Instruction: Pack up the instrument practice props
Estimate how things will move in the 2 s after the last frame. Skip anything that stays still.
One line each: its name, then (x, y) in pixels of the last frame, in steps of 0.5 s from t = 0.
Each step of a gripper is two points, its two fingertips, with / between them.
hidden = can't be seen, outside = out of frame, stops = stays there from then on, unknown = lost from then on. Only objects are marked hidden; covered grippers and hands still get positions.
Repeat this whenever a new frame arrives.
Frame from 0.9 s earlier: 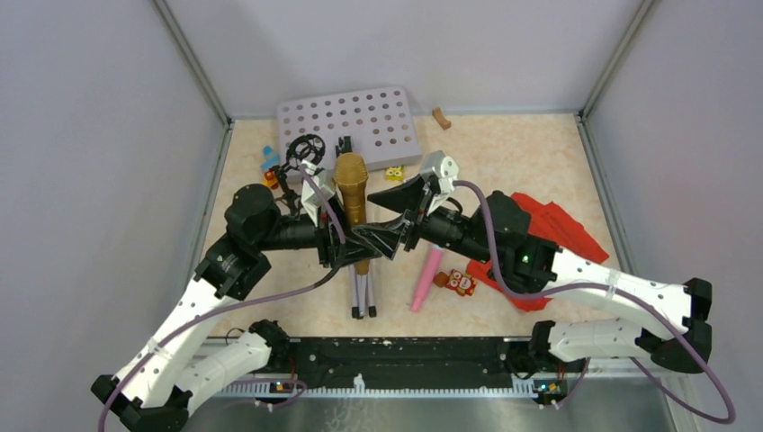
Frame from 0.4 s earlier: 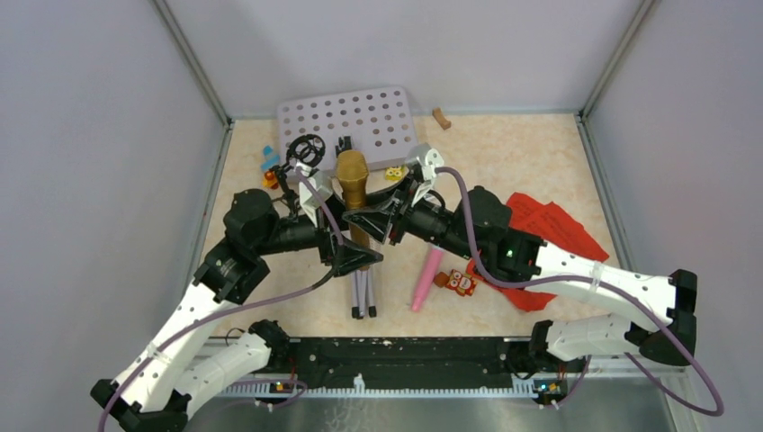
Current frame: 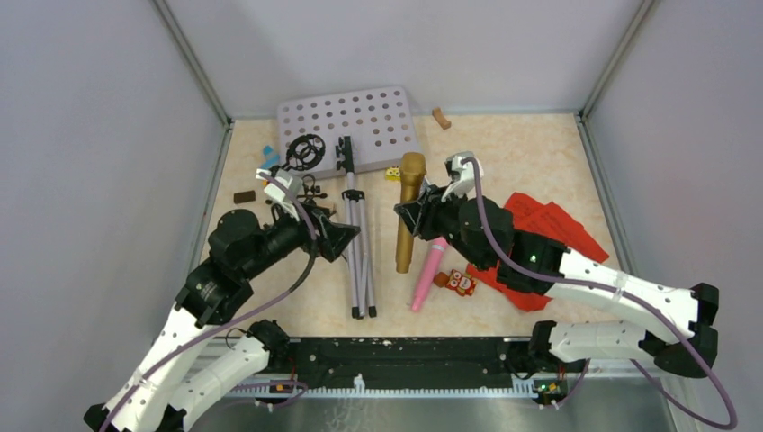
gold microphone: (409, 208) (407, 254) (403, 265) (391, 266) (377, 270)
robot's left gripper: (331, 211)/(359, 226) (302, 224)/(336, 228) (297, 226)/(332, 228) (291, 230)/(326, 231) (281, 225)/(318, 225)
robot's right gripper: (400, 205)/(411, 202) (402, 247)/(413, 246) (399, 264)/(409, 265) (386, 253)/(413, 249) (453, 204)/(478, 199)

